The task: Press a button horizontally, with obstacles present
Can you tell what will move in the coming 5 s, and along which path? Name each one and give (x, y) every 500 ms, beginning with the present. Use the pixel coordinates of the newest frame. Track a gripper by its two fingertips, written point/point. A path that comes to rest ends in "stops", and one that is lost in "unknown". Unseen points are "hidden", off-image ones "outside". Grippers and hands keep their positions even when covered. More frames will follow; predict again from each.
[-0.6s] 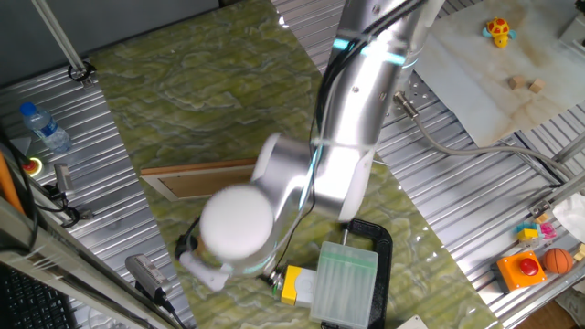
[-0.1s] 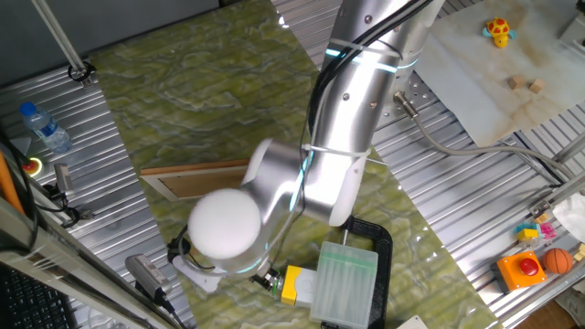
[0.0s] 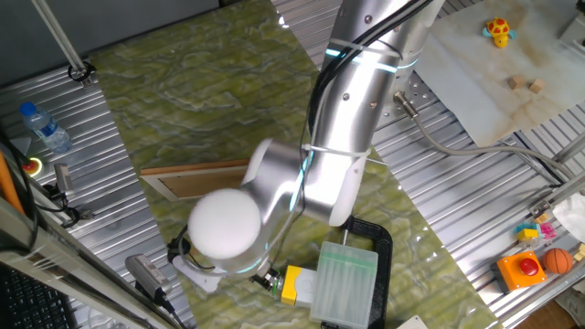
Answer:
gripper: (257, 273)/(257, 273) (263, 278)/(263, 278) (265, 281)/(265, 281) (268, 279)/(268, 279) (271, 282)/(271, 282) stops

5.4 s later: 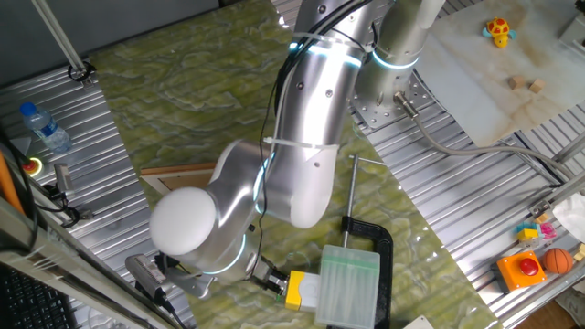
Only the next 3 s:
gripper: (275, 282)/(275, 282) (270, 276)/(270, 276) (260, 268)/(260, 268) (251, 253)/(251, 253) (248, 233)/(248, 233) stops

